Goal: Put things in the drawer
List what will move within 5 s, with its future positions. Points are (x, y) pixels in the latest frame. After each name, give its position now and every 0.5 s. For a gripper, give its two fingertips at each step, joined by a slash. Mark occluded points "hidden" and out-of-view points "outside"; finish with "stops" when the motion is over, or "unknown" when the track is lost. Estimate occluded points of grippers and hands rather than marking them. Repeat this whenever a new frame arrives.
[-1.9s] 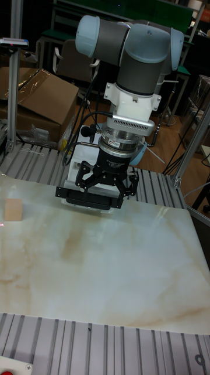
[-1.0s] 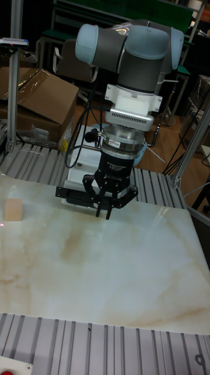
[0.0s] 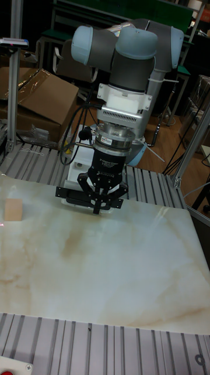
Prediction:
black two-finger gripper: (95, 213)/(97, 214) (93, 210)/(95, 210) (90, 207)/(93, 207) (87, 205)/(90, 206) (84, 203)/(87, 204) (82, 203)/(85, 203) (81, 202)/(83, 203) (59, 197)/(62, 198) (37, 192)/(40, 192) (27, 189)/(30, 190) (23, 189)/(26, 189)

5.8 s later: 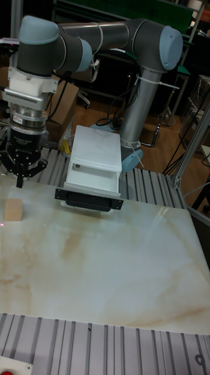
black two-finger gripper: (18, 187)/(21, 187) (13, 190)/(18, 190) (6, 193)/(15, 194) (5, 195)/(19, 195) (5, 198)/(24, 197) (3, 201)/(27, 199) (1, 203)/(25, 202) (0, 204)/(21, 204) (0, 206)/(15, 206) (0, 206)/(13, 207) (0, 206)/(16, 207)

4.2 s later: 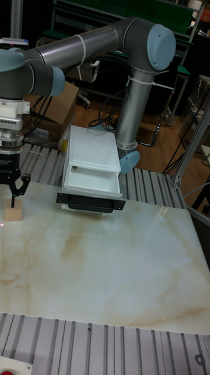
wooden block: (13, 210) (13, 210) (13, 210) (13, 210) (13, 210) (13, 210) (12, 209) (11, 209) (7, 204) (2, 198) (9, 186)
black two-finger gripper: (0, 206)/(12, 207) (0, 205)/(13, 206) (0, 206)/(17, 207) (0, 207)/(21, 208) (1, 207)/(23, 208) (1, 207)/(24, 207) (2, 208)/(23, 208) (2, 209)/(22, 209) (1, 202)/(17, 204) (0, 196)/(12, 199) (1, 184)/(20, 187)

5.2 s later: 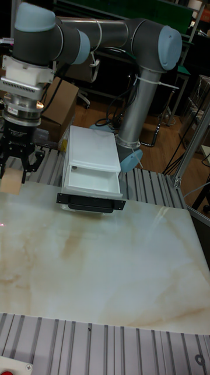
wooden block: (11, 181) (19, 184) (34, 176) (52, 165) (67, 165) (82, 166) (94, 167) (95, 173) (95, 178) (94, 181) (93, 184)
black two-finger gripper: (1, 179)/(23, 183) (8, 182)/(31, 184) (23, 174)/(45, 176) (42, 162)/(63, 165) (57, 163)/(78, 165) (73, 163)/(93, 166) (86, 165)/(106, 168) (87, 171)/(107, 174) (86, 175)/(106, 178) (85, 180)/(105, 182) (84, 183)/(103, 186)

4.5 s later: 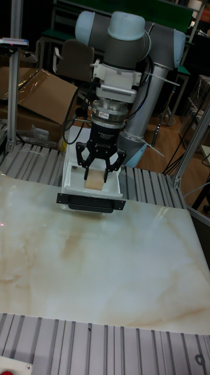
wooden block: (94, 181) (93, 184) (91, 188) (91, 188) (93, 187) (96, 186) (98, 189) (101, 191) (103, 193) stops
black two-finger gripper: (85, 180)/(105, 182) (84, 183)/(103, 186) (82, 186)/(101, 189) (82, 187)/(101, 190) (84, 186)/(103, 188) (86, 184)/(105, 187) (85, 183)/(106, 186) (85, 183)/(106, 185) (85, 182)/(106, 184) (88, 180)/(100, 182) (88, 183)/(96, 185)

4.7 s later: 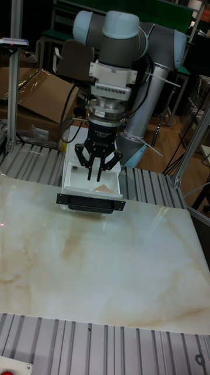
wooden block: (102, 193) (102, 193) (102, 193) (102, 193) (102, 193) (102, 193) (102, 192) (101, 190) (101, 185) (101, 181) (100, 177)
white drawer with black handle: (92, 186) (92, 186) (92, 186) (92, 186) (92, 186) (92, 186) (92, 184) (92, 183) (91, 178) (91, 174) (91, 170)
black two-finger gripper: (89, 180)/(98, 181) (88, 186)/(95, 187) (87, 192)/(92, 193) (86, 199)/(89, 199) (87, 202)/(90, 202) (88, 204)/(91, 205) (87, 203)/(90, 203) (86, 200)/(89, 200) (85, 195)/(88, 195) (84, 190)/(86, 191) (83, 186)/(85, 186)

